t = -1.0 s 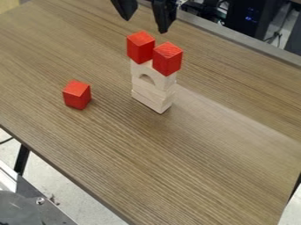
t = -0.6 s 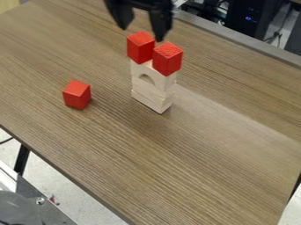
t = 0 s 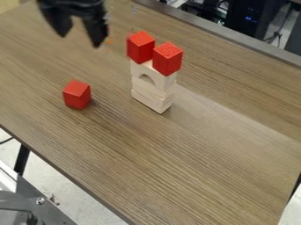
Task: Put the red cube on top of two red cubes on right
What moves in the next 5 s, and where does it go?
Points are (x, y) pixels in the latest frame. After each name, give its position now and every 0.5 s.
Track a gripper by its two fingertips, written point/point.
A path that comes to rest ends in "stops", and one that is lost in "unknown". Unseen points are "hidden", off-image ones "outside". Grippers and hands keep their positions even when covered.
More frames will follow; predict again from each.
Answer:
red cube: (77, 95) (77, 95) (77, 95) (77, 95) (77, 95) (77, 95) (77, 95) (79, 85) (86, 39) (120, 12) (147, 18)
black robot gripper: (63, 37)/(96, 47) (20, 68)/(51, 82) (27, 79)/(57, 91) (34, 89)/(63, 101) (44, 92)/(73, 103) (55, 92)/(83, 104) (63, 93)/(89, 104) (67, 85)/(88, 95) (71, 38)/(95, 48) (105, 12)/(130, 23) (133, 18)/(157, 30)

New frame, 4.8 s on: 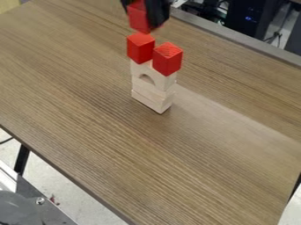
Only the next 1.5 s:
red cube: (143, 16) (153, 21) (154, 24) (153, 29)
black robot gripper: (129, 16)/(153, 27) (139, 23)/(162, 34) (141, 26)/(163, 37) (140, 30)/(162, 41)

